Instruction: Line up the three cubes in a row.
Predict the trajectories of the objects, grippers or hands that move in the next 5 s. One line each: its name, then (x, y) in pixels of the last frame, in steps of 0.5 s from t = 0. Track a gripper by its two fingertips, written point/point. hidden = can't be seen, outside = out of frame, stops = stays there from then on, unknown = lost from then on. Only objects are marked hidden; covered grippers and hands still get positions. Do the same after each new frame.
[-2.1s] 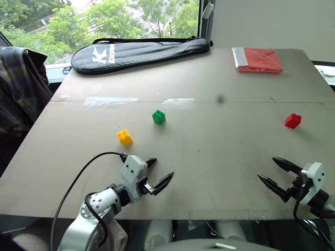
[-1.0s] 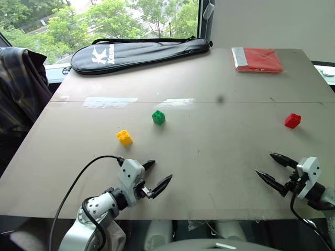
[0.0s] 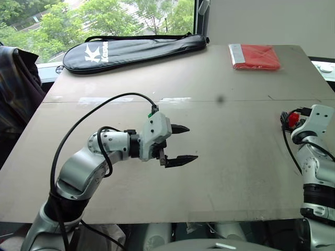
red toy cube: (292, 119) (278, 121) (256, 127) (244, 138) (234, 146) (236, 146) (236, 145) (236, 144) stops
left gripper: (190, 130)/(198, 156) (187, 139)/(194, 165) (178, 149)/(185, 177) (175, 150)/(183, 178) (172, 150)/(181, 178) (173, 147)/(181, 174) (174, 145)/(183, 173) (176, 144)/(185, 172) (174, 144)/(184, 170) (160, 138)/(176, 155) (145, 125)/(166, 128)
right gripper: (283, 112)/(301, 111) (269, 118)/(284, 114) (249, 128)/(260, 120) (239, 142)/(242, 131) (231, 153)/(228, 139) (232, 156)/(227, 136) (238, 150)/(234, 128) (239, 150)/(236, 128) (241, 148)/(238, 126) (246, 141)/(247, 119) (252, 139)/(258, 118)

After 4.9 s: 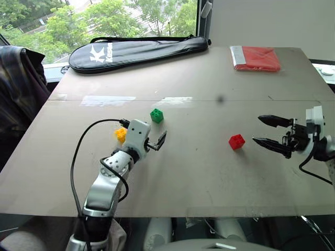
green toy cube: (157, 116) (158, 116) (161, 117) (179, 123) (203, 138) (210, 146) (213, 146) stops
left gripper: (145, 129)/(166, 131) (148, 117)/(166, 122) (154, 116)/(167, 122) (176, 121)/(186, 129) (202, 135)/(209, 145) (209, 143)/(215, 153) (212, 143)/(218, 153) (214, 136)/(219, 156) (202, 133)/(208, 154) (162, 131)/(177, 149) (127, 135)/(150, 138)
right gripper: (252, 138)/(258, 117) (252, 142)/(259, 121) (255, 143)/(263, 120) (259, 147)/(267, 124) (264, 156)/(273, 134) (266, 161)/(277, 140) (265, 161)/(277, 140) (266, 163)/(277, 141) (264, 159)/(275, 138) (262, 163)/(270, 139) (260, 161)/(264, 136)

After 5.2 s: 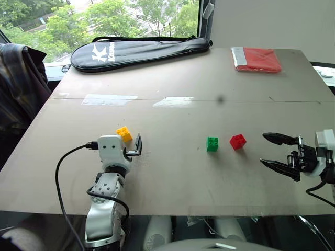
yellow toy cube: (125, 134) (125, 134) (126, 133) (148, 136) (170, 139) (189, 147) (191, 145) (192, 143) (192, 143) (191, 143) (189, 143)
left gripper: (113, 136)/(139, 133) (115, 135)/(138, 133) (117, 134)/(137, 132) (141, 136)/(156, 138) (166, 138)/(175, 144) (188, 143)/(193, 155) (191, 140)/(194, 156) (194, 137)/(194, 156) (192, 136)/(193, 158) (187, 136)/(189, 161) (181, 137)/(185, 164)
right gripper: (260, 159)/(262, 134) (259, 157)/(261, 131) (258, 155)/(259, 128) (258, 157)/(260, 129) (258, 158)/(261, 131) (259, 160)/(262, 134) (258, 161)/(263, 135) (258, 162)/(264, 136) (254, 158)/(261, 135) (244, 148)/(255, 133) (234, 138)/(248, 132)

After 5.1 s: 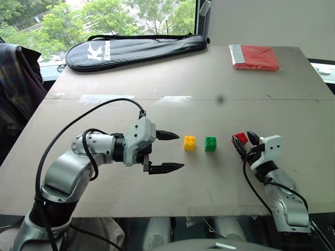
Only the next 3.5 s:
red toy cube: (240, 140) (241, 145) (239, 146) (237, 145) stops
left gripper: (180, 137)/(184, 165) (177, 139)/(183, 166) (176, 139)/(182, 166) (175, 138)/(181, 165) (175, 135)/(181, 163) (174, 134)/(180, 162) (172, 135)/(178, 162) (147, 151)/(162, 167)
right gripper: (232, 135)/(247, 131) (233, 141)/(247, 139) (232, 141)/(246, 140) (229, 140)/(244, 139) (229, 139)/(243, 138) (222, 141)/(247, 139) (224, 139)/(248, 135) (246, 167)/(261, 151)

